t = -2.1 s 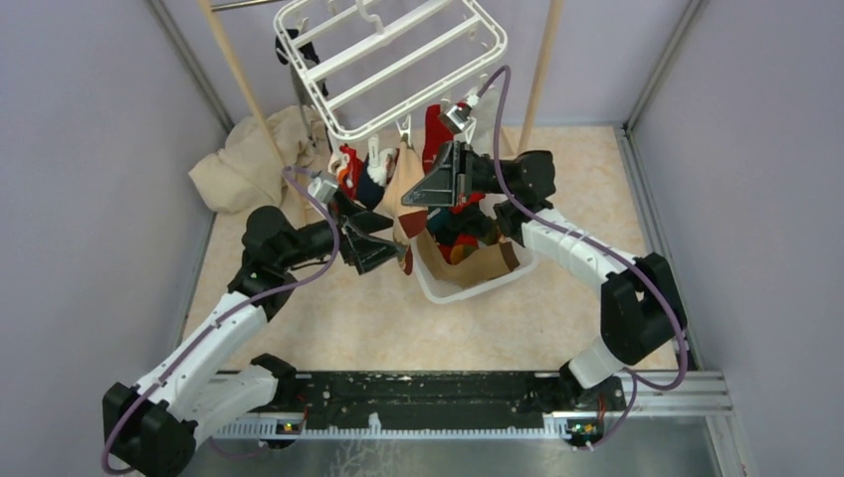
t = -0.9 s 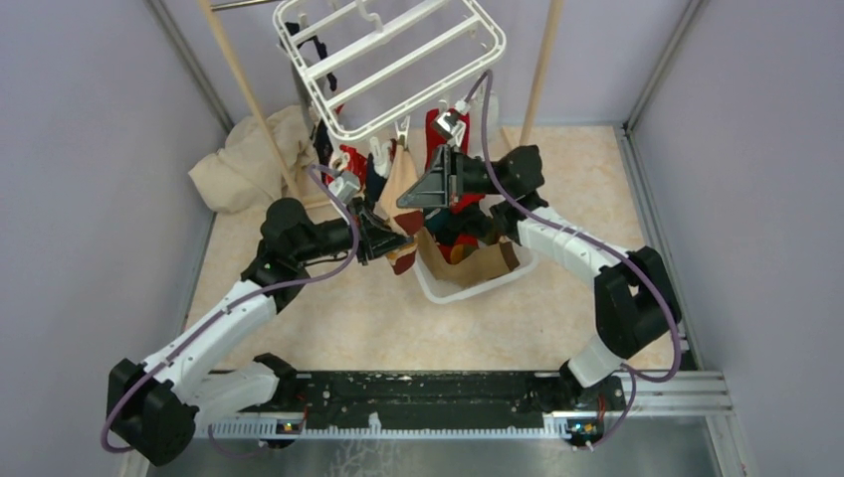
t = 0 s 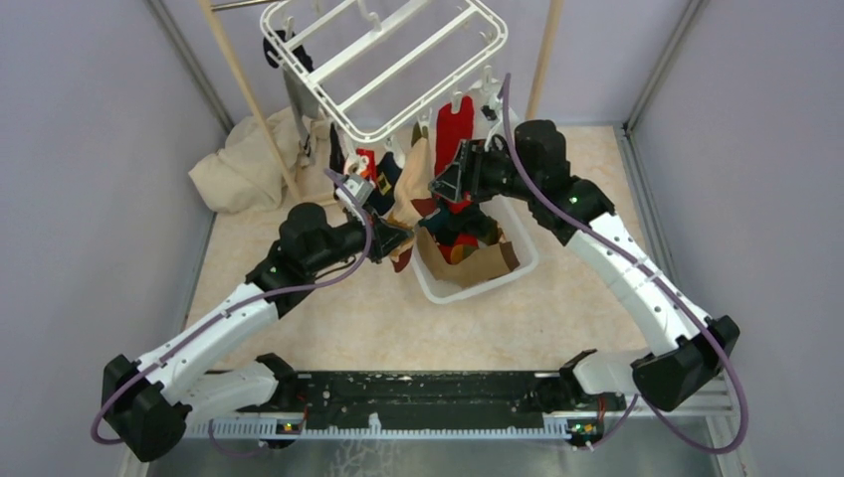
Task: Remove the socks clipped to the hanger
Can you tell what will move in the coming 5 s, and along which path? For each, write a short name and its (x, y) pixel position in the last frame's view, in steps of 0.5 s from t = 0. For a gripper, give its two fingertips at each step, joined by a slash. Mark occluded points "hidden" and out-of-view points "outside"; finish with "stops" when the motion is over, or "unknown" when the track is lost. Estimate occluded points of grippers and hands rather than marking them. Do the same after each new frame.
tan sock with maroon heel and toe: (410, 202) (414, 199) (409, 198) (389, 203) (378, 206) (374, 207) (366, 210) (345, 211) (312, 208) (308, 204) (335, 203)
navy sock with yellow buckle: (386, 182) (394, 175) (394, 171) (381, 169) (368, 170) (366, 172) (368, 170) (358, 166) (336, 162) (329, 162) (349, 163)
long red sock with white print: (454, 153) (456, 149) (460, 148) (454, 153) (441, 161) (437, 165) (444, 162) (436, 163) (419, 171) (416, 173) (425, 171)
red Santa sock: (363, 167) (377, 169) (380, 169) (361, 170) (341, 168) (336, 168) (342, 172) (334, 167) (313, 157) (305, 153) (325, 160)
robot's left gripper: (412, 232)/(412, 232) (415, 226)/(415, 226) (406, 226)/(406, 226) (382, 230)/(382, 230) (361, 231)/(361, 231) (368, 231)/(368, 231) (363, 231)/(363, 231) (330, 239)/(330, 239) (297, 233)/(298, 233) (284, 224)/(286, 224) (312, 219)/(315, 219)
robot's right gripper: (429, 186)/(447, 182) (436, 176)/(462, 170) (435, 164)/(473, 153) (427, 154)/(464, 144) (417, 153)/(454, 143) (407, 146)/(434, 139) (392, 144)/(418, 137) (396, 143)/(422, 138) (401, 137)/(428, 133) (398, 138)/(425, 133) (379, 132)/(408, 126)

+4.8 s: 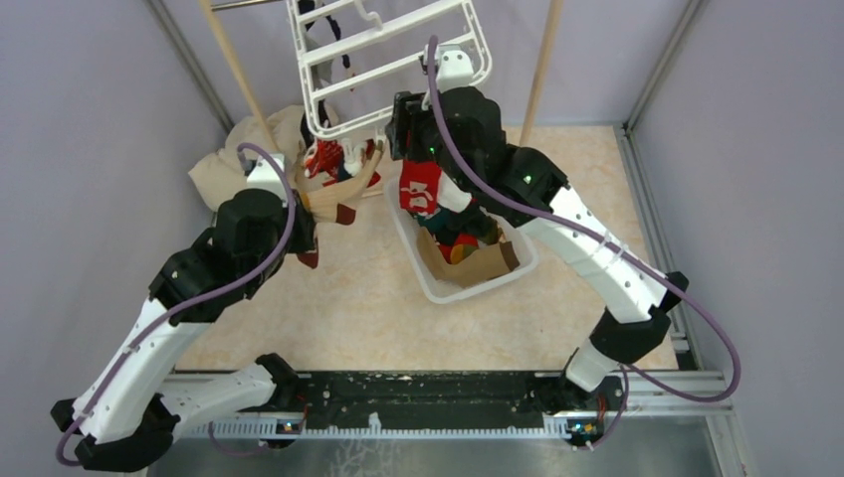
tan sock with maroon heel and toe: (334, 202) (339, 207) (343, 211) (349, 213) (355, 215) (360, 215) stops
long red sock with white print: (422, 173) (431, 167) (439, 162) (432, 168) (427, 171) (426, 171) (423, 171) stops
red Santa sock: (322, 158) (331, 163) (334, 166) (322, 162) (316, 159) (318, 157) (310, 154) (306, 150) stops
robot's left gripper: (310, 218)/(313, 218) (317, 223)/(320, 223) (323, 227)/(326, 227) (330, 229)/(332, 229) (344, 232)/(346, 233) (351, 234)/(352, 234) (354, 235)/(355, 235) (357, 236)/(358, 236) stops
robot's right gripper: (387, 129)/(414, 124) (373, 147)/(402, 140) (378, 137)/(409, 132) (376, 142)/(406, 137) (370, 140)/(400, 134) (365, 133)/(395, 127) (363, 132)/(391, 126) (357, 127)/(385, 122) (351, 127)/(381, 121) (350, 128)/(376, 123) (357, 126)/(366, 124)

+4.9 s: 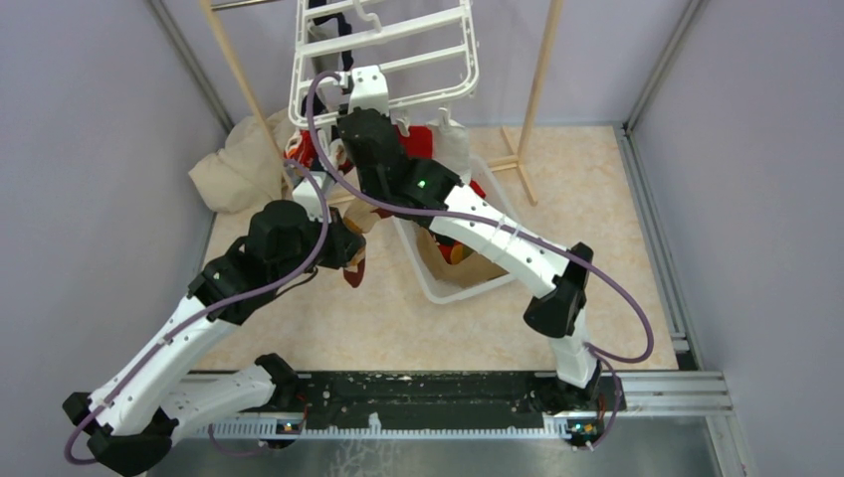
tan sock with maroon heel and toe: (363, 217) (364, 221) (365, 224) (367, 228) (400, 237) (434, 246) (462, 264) stops
navy sock with yellow buckle: (335, 167) (338, 169) (342, 170) (345, 171) (359, 170) (374, 169) (384, 173) (400, 173) (419, 174) (430, 164) (442, 157)
long red sock with white print: (418, 171) (422, 170) (427, 169) (431, 167) (437, 164) (443, 161) (450, 157) (454, 152) (461, 144) (463, 136) (464, 133)
red Santa sock: (301, 149) (307, 151) (314, 153) (320, 155) (328, 161) (336, 167) (347, 172) (362, 171) (382, 175) (397, 169) (410, 167)
robot's left gripper: (362, 239)/(363, 239) (362, 239)/(364, 239) (363, 240)/(365, 240) (368, 228)/(369, 228) (406, 216)/(407, 216) (447, 224)/(449, 225) (446, 260)/(464, 265) (435, 249)/(462, 259) (387, 230)/(417, 242) (369, 242)/(403, 250) (365, 241)/(401, 248)
robot's right gripper: (356, 126)/(368, 124) (359, 125)/(367, 124) (353, 136)/(369, 132) (370, 172)/(401, 166) (453, 182)/(485, 183) (483, 190)/(515, 194) (484, 198)/(515, 202) (480, 204)/(512, 208) (472, 218)/(503, 219) (481, 200)/(510, 204) (467, 198)/(490, 200)

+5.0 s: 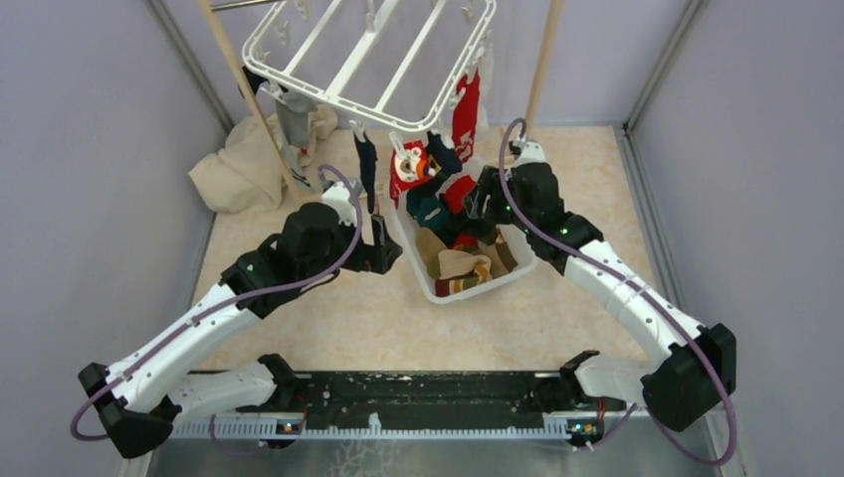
navy sock with yellow buckle: (443, 157) (438, 163) (426, 169) (413, 175) (399, 176) (393, 179) (393, 177) (387, 179) (382, 183) (384, 188) (387, 194)
long red sock with white print: (464, 133) (464, 134) (462, 140) (457, 144) (455, 148) (454, 149) (452, 151) (455, 150) (458, 149) stops
red Santa sock: (411, 167) (401, 170) (392, 171) (377, 173) (364, 174) (364, 170) (361, 167) (354, 168) (349, 168) (355, 168) (361, 171)
robot's left gripper: (365, 241)/(400, 249) (375, 244)/(410, 251) (378, 245)/(412, 251) (364, 240)/(400, 244) (336, 235)/(369, 232) (337, 237)/(369, 234) (336, 238)/(369, 236) (340, 238)/(371, 237) (354, 233)/(381, 237) (359, 228)/(383, 235) (361, 223)/(384, 232)
robot's right gripper: (466, 198)/(488, 200) (457, 213)/(487, 213) (453, 224)/(484, 224) (435, 237)/(467, 234) (406, 199)/(437, 193) (374, 188)/(406, 181) (386, 175)/(407, 172) (395, 180)/(399, 179) (383, 177)/(385, 177) (388, 183)/(390, 183) (389, 194)/(390, 194)

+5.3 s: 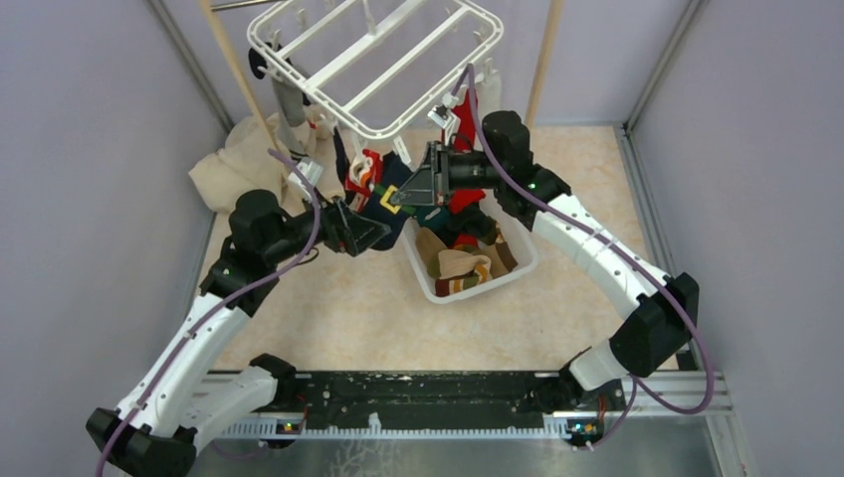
robot's left gripper: (367, 217)/(389, 227) (383, 219)/(385, 220) (382, 214)/(384, 215) (385, 209)/(387, 210) (388, 210)/(390, 211) (388, 209)/(390, 210) (391, 212)/(392, 213) (390, 219)/(392, 221) (378, 221)/(391, 226) (359, 204)/(378, 208) (356, 183)/(382, 185)
robot's right gripper: (391, 199)/(392, 199) (391, 200)/(400, 198) (408, 202)/(430, 200) (409, 215)/(427, 217) (412, 218)/(418, 222) (409, 212)/(414, 216) (406, 212)/(409, 217) (399, 214)/(400, 216) (397, 218)/(397, 218) (395, 221)/(395, 221) (387, 226)/(387, 226)

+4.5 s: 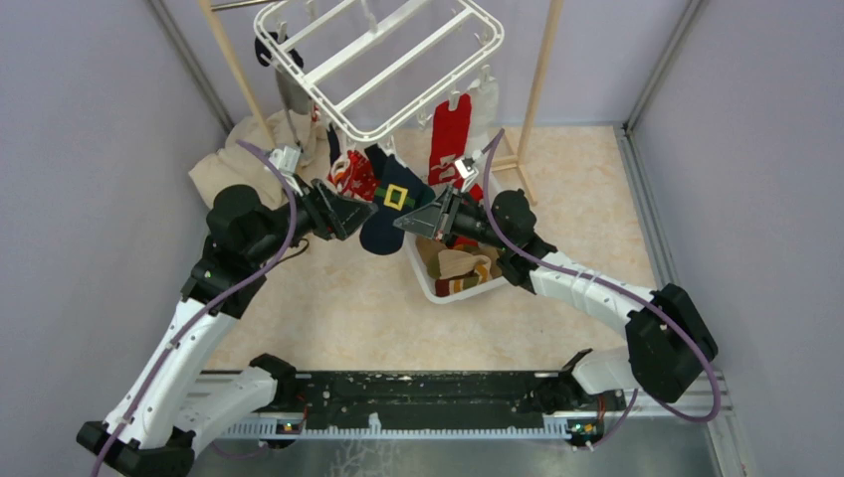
navy sock with yellow buckle: (392, 202) (384, 206) (376, 211) (373, 212) (371, 212) (370, 213) (369, 214) (368, 215) (368, 215) (375, 237) (402, 243)
red Santa sock: (352, 175) (349, 170) (346, 167) (343, 172) (343, 175) (346, 175) hidden hidden hidden hidden (331, 179)
robot's left gripper: (358, 201)/(377, 206) (357, 182)/(383, 184) (360, 166)/(387, 165) (364, 153)/(390, 152) (361, 143)/(384, 140) (366, 142)/(390, 139) (374, 149)/(402, 145) (377, 146)/(395, 144) (379, 145)/(391, 144) (381, 140)/(387, 139) (374, 143)/(381, 143)
robot's right gripper: (394, 222)/(394, 222) (387, 227)/(387, 227) (380, 227)/(380, 227) (378, 228)/(379, 228) (376, 229)/(376, 229) (376, 231)/(376, 231) (373, 232)/(373, 232) (373, 232)/(373, 232) (373, 232)/(373, 232) (371, 235)/(372, 235) (388, 234)/(389, 234)

